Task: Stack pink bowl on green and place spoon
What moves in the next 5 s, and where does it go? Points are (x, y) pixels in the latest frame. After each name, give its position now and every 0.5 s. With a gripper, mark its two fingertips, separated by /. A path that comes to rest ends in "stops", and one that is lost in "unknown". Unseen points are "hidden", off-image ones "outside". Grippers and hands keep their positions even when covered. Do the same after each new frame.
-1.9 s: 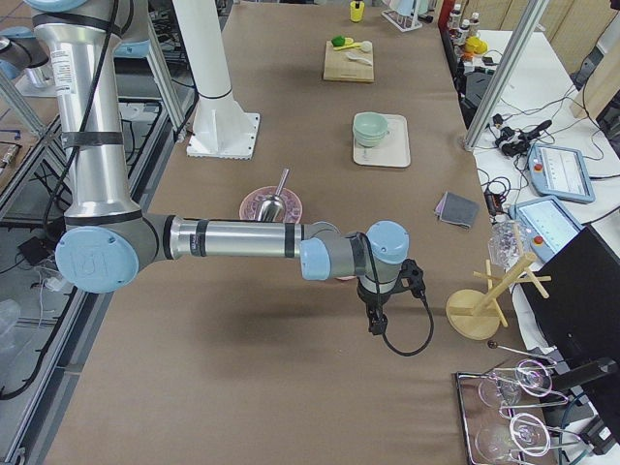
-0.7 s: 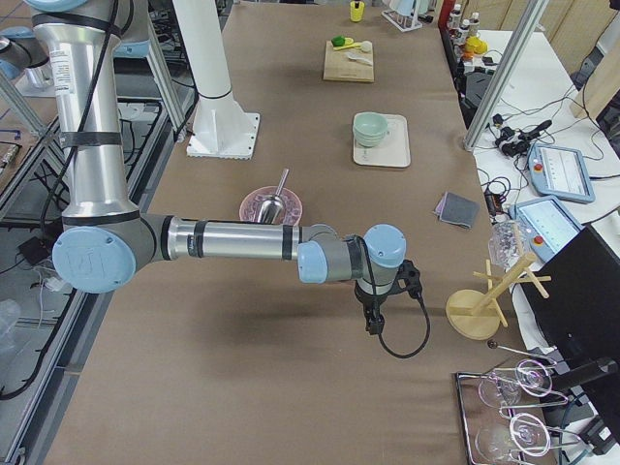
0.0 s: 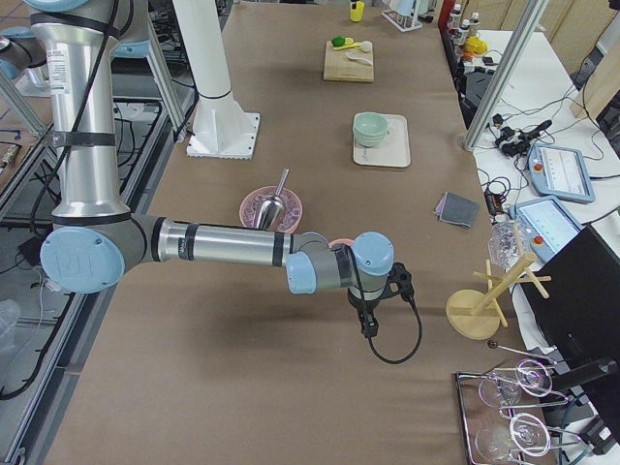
small pink bowl: (343, 260) (343, 260) (343, 260) (343, 260) (343, 260) (346, 252) (356, 229) (372, 192) (384, 138) (376, 116) (374, 117)
robot's left gripper: (353, 6)/(351, 13) (353, 7)/(351, 14) (353, 7)/(351, 14) (352, 9)/(350, 15) (352, 9)/(350, 16) (353, 11)/(350, 18) (355, 21)/(352, 28) (359, 32)/(354, 40) (360, 45)/(355, 52) (360, 52)/(355, 58) (360, 56)/(355, 61)
robot's right gripper: (356, 299)/(366, 331) (355, 296)/(365, 327) (354, 288)/(365, 318) (354, 263)/(362, 290) (352, 264)/(356, 286) (353, 268)/(356, 281) (357, 262)/(357, 263) (374, 205)/(374, 206) (373, 147)/(373, 148) (366, 125)/(366, 126) (366, 126)/(366, 127)

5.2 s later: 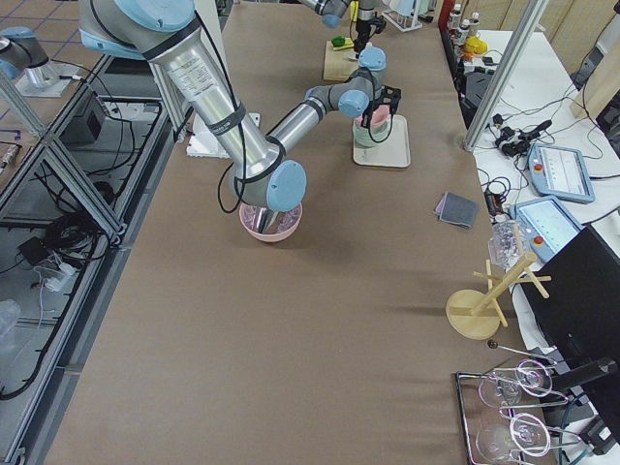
white spoon: (358, 59) (358, 59) (358, 59) (358, 59) (359, 61) (366, 75) (370, 91) (374, 105) (376, 116) stops
robot's left gripper: (360, 57)/(355, 62) (360, 59)/(355, 64) (359, 60)/(355, 65) (359, 62)/(355, 66) (361, 66)/(361, 66) (366, 80)/(366, 81) (370, 106)/(370, 106) (377, 109)/(378, 109) (379, 107)/(380, 112) (373, 86)/(373, 95) (361, 46)/(356, 56)
robot's right gripper: (367, 127)/(367, 128) (369, 127)/(369, 128) (369, 128)/(369, 129) (369, 125)/(369, 129) (374, 119)/(371, 136) (381, 139)/(378, 163) (372, 200)/(375, 227) (368, 225)/(373, 253) (369, 226)/(373, 254) (371, 239)/(377, 267) (371, 257)/(378, 285)

